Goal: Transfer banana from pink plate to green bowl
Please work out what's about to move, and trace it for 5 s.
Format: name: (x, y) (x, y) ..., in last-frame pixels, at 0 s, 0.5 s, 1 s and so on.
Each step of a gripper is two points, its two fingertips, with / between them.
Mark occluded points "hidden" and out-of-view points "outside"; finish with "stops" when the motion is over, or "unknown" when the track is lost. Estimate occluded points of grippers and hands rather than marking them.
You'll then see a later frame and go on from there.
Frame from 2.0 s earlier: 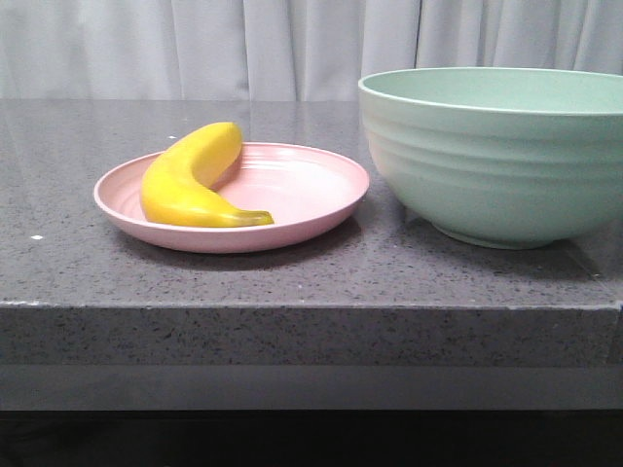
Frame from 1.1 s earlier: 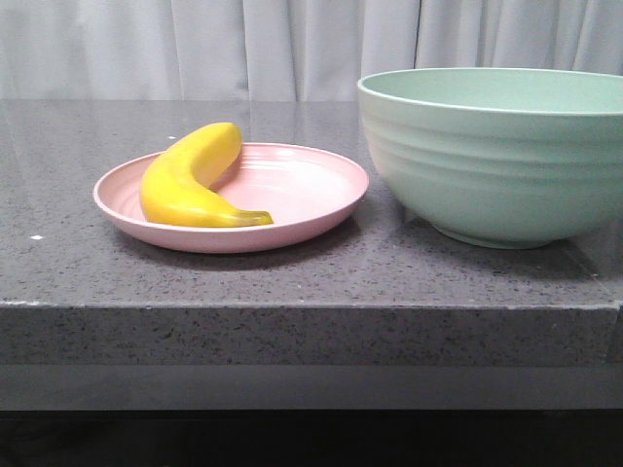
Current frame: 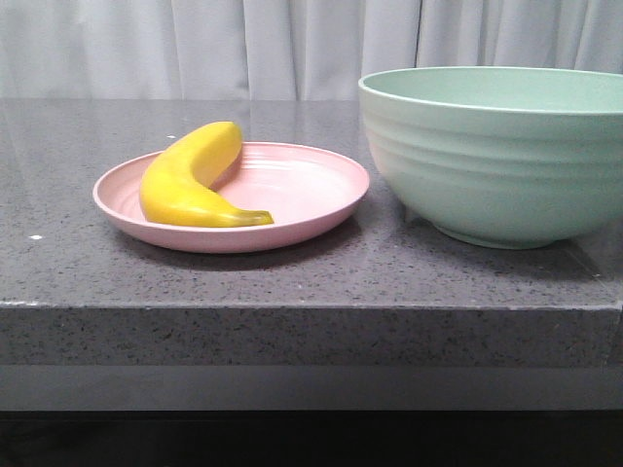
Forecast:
yellow banana: (192, 178) (192, 178) (192, 178) (192, 178) (188, 177) (198, 140) (212, 101) hidden hidden hidden (429, 30)
robot's left gripper: outside outside outside/(69, 68) (106, 169)/(173, 158) (121, 201)/(178, 193) (151, 172)/(183, 167) (220, 2)/outside outside outside outside outside

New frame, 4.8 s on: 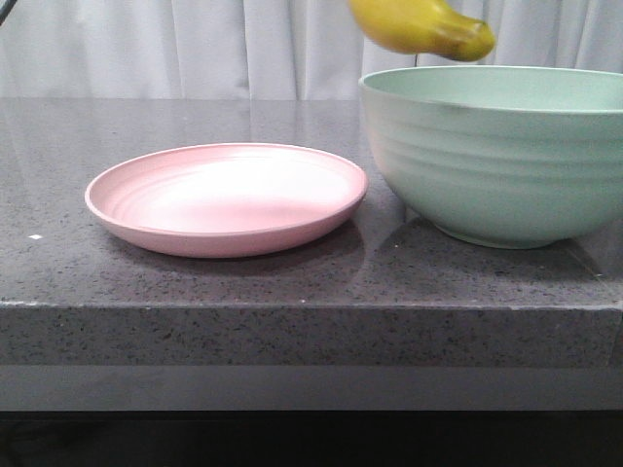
yellow banana: (421, 14) (442, 57) (454, 92) (451, 105) stops

